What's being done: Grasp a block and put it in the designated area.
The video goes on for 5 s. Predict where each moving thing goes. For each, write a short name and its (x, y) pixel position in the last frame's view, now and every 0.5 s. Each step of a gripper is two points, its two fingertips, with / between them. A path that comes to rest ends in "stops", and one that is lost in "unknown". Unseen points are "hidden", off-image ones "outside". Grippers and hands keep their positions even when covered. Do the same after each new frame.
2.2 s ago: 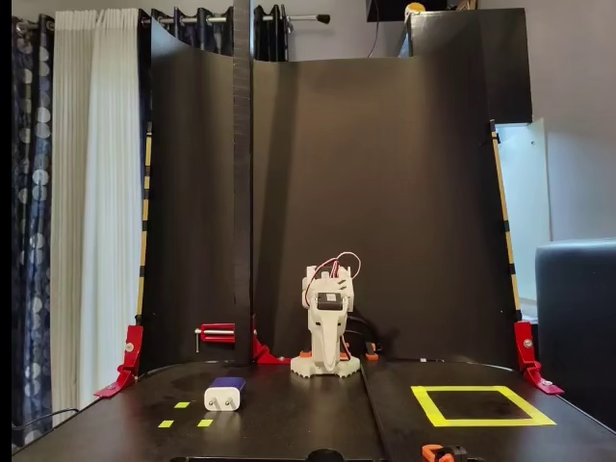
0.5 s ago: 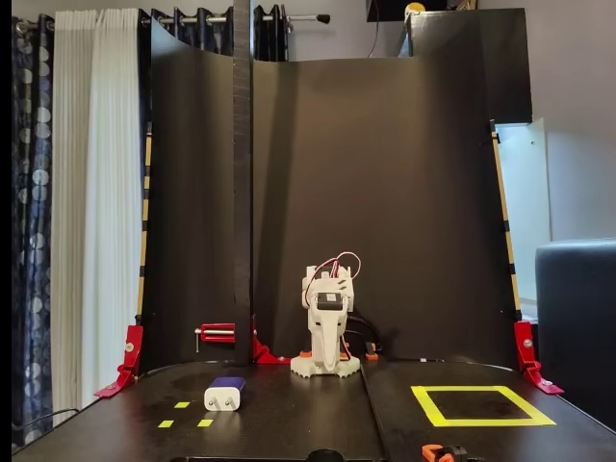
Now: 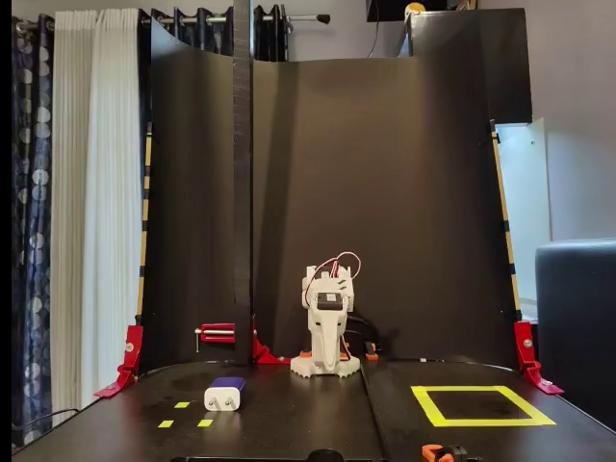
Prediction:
gripper: (332, 374)/(332, 374) (332, 374)/(332, 374) (332, 374)/(332, 374) (331, 374)/(331, 374) (317, 355)/(317, 355) (306, 322)/(306, 322) (291, 329)/(291, 329) (279, 344)/(279, 344) (250, 351)/(250, 351) (221, 367)/(221, 367) (212, 372)/(212, 372)

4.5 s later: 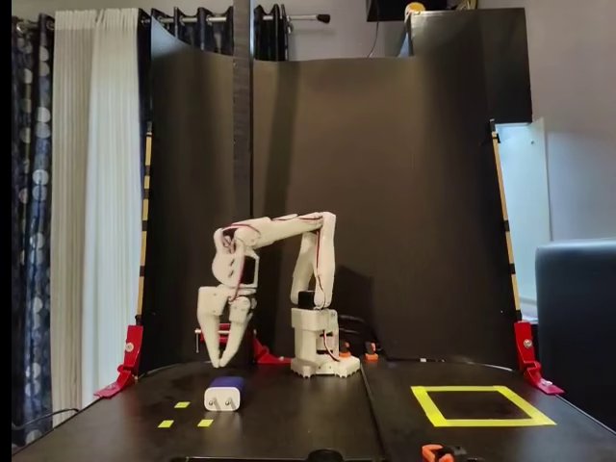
blue and white charger block: (224, 394) (224, 394) (224, 394) (224, 394) (224, 394) (224, 394) (228, 393) (237, 374) (255, 349) (295, 355) (365, 362)
gripper: (221, 367)/(221, 367) (212, 372)/(212, 372) (205, 371)/(254, 375) (207, 381)/(257, 382) (207, 397)/(257, 397) (208, 404)/(258, 403) (209, 410)/(242, 409) (225, 384)/(259, 384) (236, 359)/(270, 360) (276, 369)/(312, 371) (354, 378)/(392, 379)

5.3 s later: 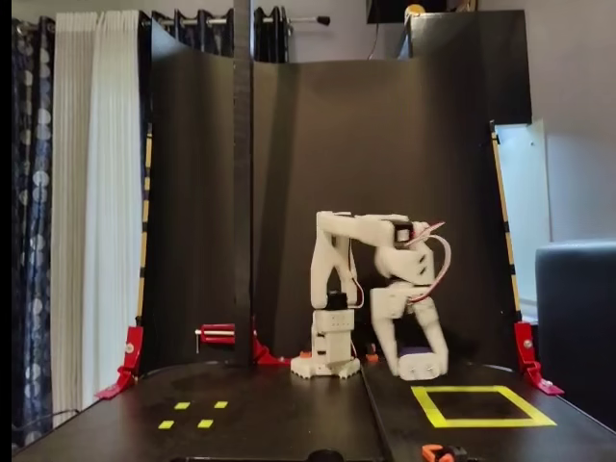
blue and white charger block: (417, 363) (453, 364) (462, 379) (469, 392) stops
gripper: (400, 377)/(437, 378) (437, 377)/(473, 377) (448, 391)/(483, 392) (454, 406)/(489, 407) (457, 410)/(493, 411) (453, 405)/(506, 408) (447, 363)/(500, 364) (440, 342)/(492, 341) (440, 341)/(443, 341) (437, 333)/(437, 333) (395, 316)/(395, 316)

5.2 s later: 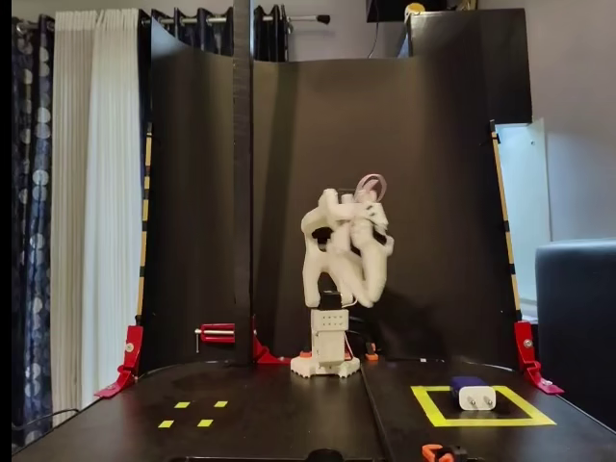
gripper: (373, 308)/(373, 308) (327, 280)/(327, 280) (311, 293)/(311, 293) (311, 335)/(311, 335) (318, 357)/(318, 357) (327, 373)/(327, 373) stops

